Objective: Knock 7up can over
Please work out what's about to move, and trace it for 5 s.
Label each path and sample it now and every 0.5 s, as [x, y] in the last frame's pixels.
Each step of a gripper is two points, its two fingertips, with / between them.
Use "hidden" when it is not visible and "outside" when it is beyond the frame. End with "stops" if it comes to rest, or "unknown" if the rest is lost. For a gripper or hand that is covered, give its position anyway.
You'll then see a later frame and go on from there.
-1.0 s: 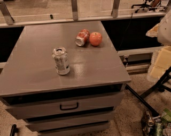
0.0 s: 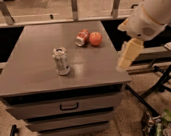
robot gripper with yellow fingers: [120, 70]/[119, 28] [96, 67]/[96, 26] [86, 65]/[88, 24] [85, 64]/[87, 24] [79, 65]/[85, 29] [71, 66]/[81, 34] [63, 63]/[75, 32] [53, 63]/[67, 32] [42, 70]/[56, 37] [43, 71]/[56, 38] [47, 74]/[60, 39]

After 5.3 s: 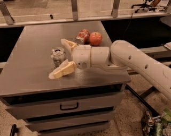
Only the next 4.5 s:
silver 7up can: [60, 61] [57, 65] [56, 64] [62, 52] [75, 48] [92, 48] [96, 56] [94, 63] [93, 64] [92, 64]
robot gripper with yellow fingers: [50, 76]/[62, 41] [47, 68]/[54, 47] [46, 62]/[51, 48] [50, 50]/[54, 35] [62, 46]/[65, 32] [78, 47]/[80, 34] [83, 56]/[83, 43] [82, 65]/[81, 53] [82, 65]/[80, 54] [81, 66]/[79, 54]

